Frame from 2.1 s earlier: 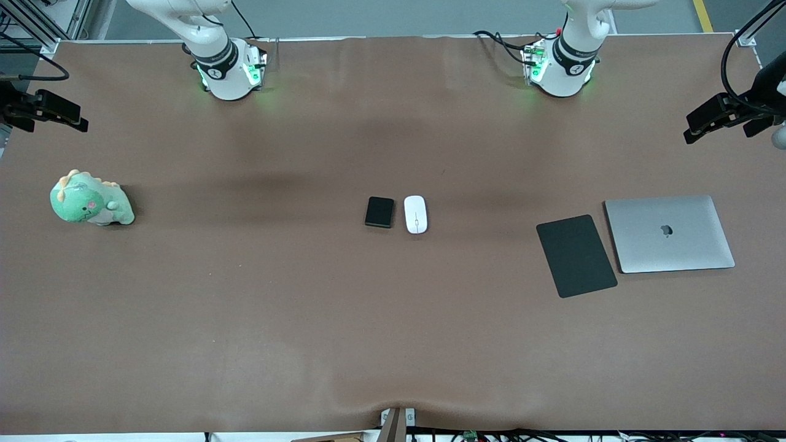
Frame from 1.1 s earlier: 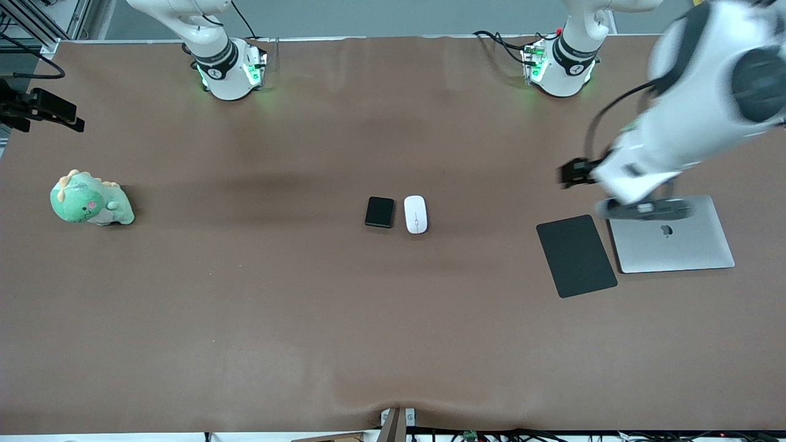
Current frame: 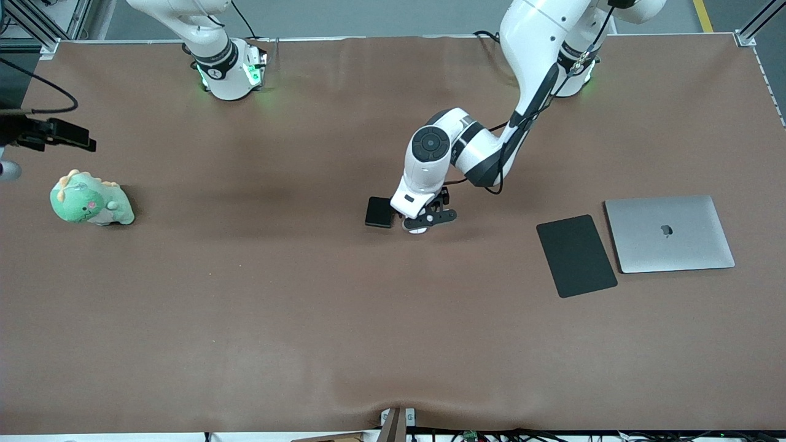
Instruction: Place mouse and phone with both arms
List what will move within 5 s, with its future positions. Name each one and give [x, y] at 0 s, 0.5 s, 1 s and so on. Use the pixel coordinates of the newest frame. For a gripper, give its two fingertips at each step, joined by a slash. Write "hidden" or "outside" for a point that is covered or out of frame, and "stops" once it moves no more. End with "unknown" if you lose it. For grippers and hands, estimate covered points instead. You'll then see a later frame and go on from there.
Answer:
white computer mouse: [415, 214] [415, 214] [415, 214] hidden hidden [581, 262] stops
robot's left gripper: [400, 214]/[432, 208] [400, 216]/[430, 210] [407, 219]/[425, 215] [464, 241]/[486, 239] [538, 255]/[560, 254] [573, 266]/[594, 264] [565, 266]/[586, 265] [578, 271]/[614, 269] [648, 220]/[699, 214] [663, 167]/[719, 162] [661, 150]/[717, 145]
robot's right gripper: [47, 146]/[94, 147] [64, 166]/[108, 166] [81, 183]/[124, 183] [120, 188]/[160, 191] [173, 193]/[211, 197] [217, 196]/[256, 199] [280, 196]/[317, 200] [319, 201]/[354, 206] [343, 205]/[375, 211] [359, 205]/[389, 210] [366, 205]/[396, 210]

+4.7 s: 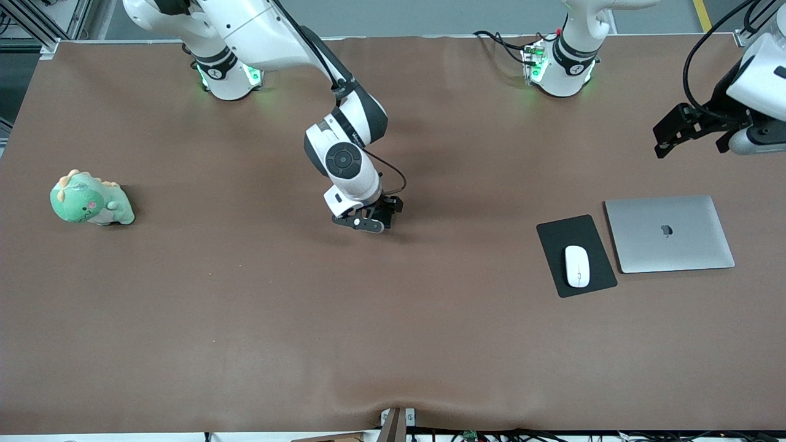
small black phone: [379, 212] [379, 212] [379, 212] [375, 216] [350, 228] [310, 231] [269, 234] [237, 229] [209, 221] [188, 212] [186, 206]
robot's left gripper: [660, 153]/[716, 148] [661, 150]/[717, 145] [657, 145]/[712, 139] [659, 137]/[714, 131] [659, 137]/[714, 131] [653, 140]/[707, 134] [648, 142]/[701, 137] stops
robot's right gripper: [363, 204]/[393, 209] [365, 205]/[395, 211] [366, 208]/[393, 213] [366, 211]/[390, 215] [340, 224]/[365, 229] [301, 232]/[326, 238] [257, 232]/[282, 238] [231, 225]/[256, 231] [195, 216]/[220, 218] [175, 211]/[200, 211] [173, 205]/[197, 204]

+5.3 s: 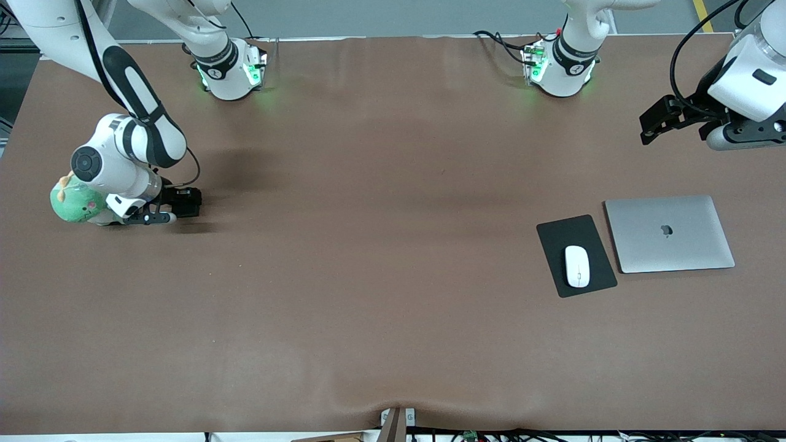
robot's right gripper: [174, 202]/[198, 201] [166, 209]/[195, 207] [136, 219]/[167, 217] [97, 237]/[135, 233] [48, 230]/[93, 224] [23, 211]/[71, 203] [13, 161]/[65, 155] [41, 132]/[89, 129] [27, 128]/[78, 127] [23, 127]/[74, 127] [21, 126]/[72, 126]

